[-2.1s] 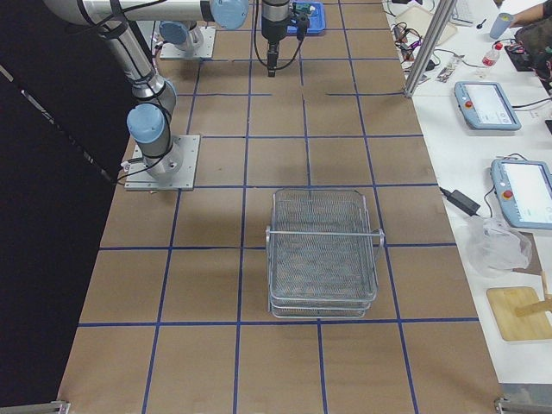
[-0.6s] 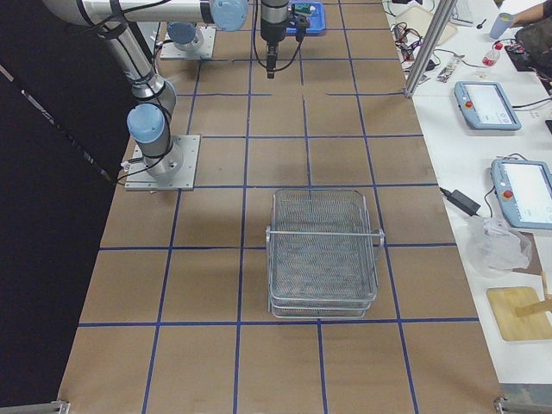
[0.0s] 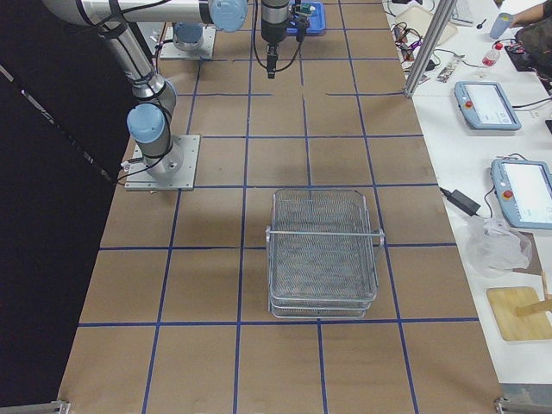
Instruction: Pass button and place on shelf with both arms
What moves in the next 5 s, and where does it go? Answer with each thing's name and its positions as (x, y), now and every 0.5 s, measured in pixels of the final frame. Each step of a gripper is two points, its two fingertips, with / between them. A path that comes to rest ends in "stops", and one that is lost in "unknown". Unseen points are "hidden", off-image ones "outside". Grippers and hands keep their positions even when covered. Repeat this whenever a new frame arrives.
red push button with blue base: hidden hidden hidden hidden hidden (308, 19) (312, 25) (314, 28) hidden hidden hidden
left gripper: (271, 78)/(271, 73) (271, 78)/(271, 73) (271, 78)/(271, 73) (270, 80)/(269, 74) (269, 79)/(266, 73) (267, 72)/(262, 67) (267, 67)/(262, 62) (270, 63)/(265, 59) (278, 63)/(273, 59) (275, 64)/(270, 60) (270, 58)/(265, 54)
right gripper: outside outside (303, 9)/(309, 9) (303, 10)/(309, 10) (304, 12)/(310, 12) (305, 17)/(311, 17) (308, 23)/(315, 23) (308, 26)/(314, 26) (300, 25)/(306, 25) (292, 22)/(298, 22) (286, 19)/(292, 19)

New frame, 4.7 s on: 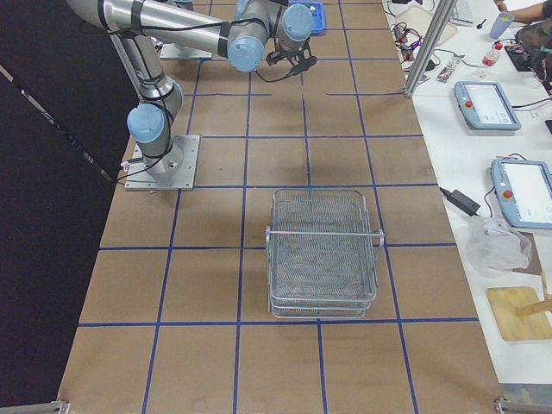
left gripper: (272, 65)/(267, 60) (269, 53)/(264, 49) (269, 43)/(263, 40) (273, 34)/(267, 32) (278, 26)/(271, 24) (281, 20)/(273, 19) stops
right gripper: (289, 21)/(295, 21) (284, 18)/(290, 18) (281, 16)/(287, 16) stops

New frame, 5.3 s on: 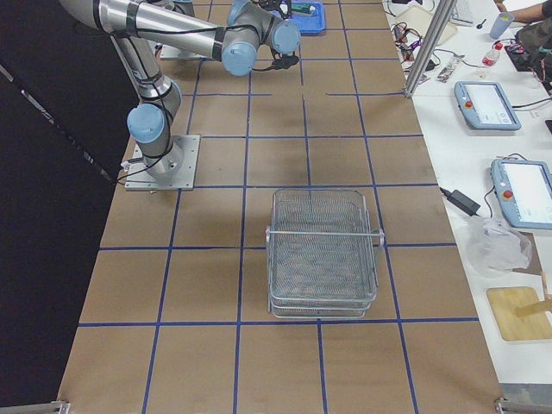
red push button with blue base: hidden hidden hidden (299, 104) (313, 146) (327, 188) (325, 203) (318, 209) (314, 212) stops
left gripper: (280, 20)/(274, 19) (278, 50)/(272, 47) (283, 78)/(277, 74) (301, 106)/(295, 102) (314, 147)/(310, 142) (327, 188)/(325, 183) (324, 204)/(323, 198) (316, 210)/(314, 204) (305, 197)/(303, 191) (290, 166)/(290, 160) (279, 132)/(279, 127)

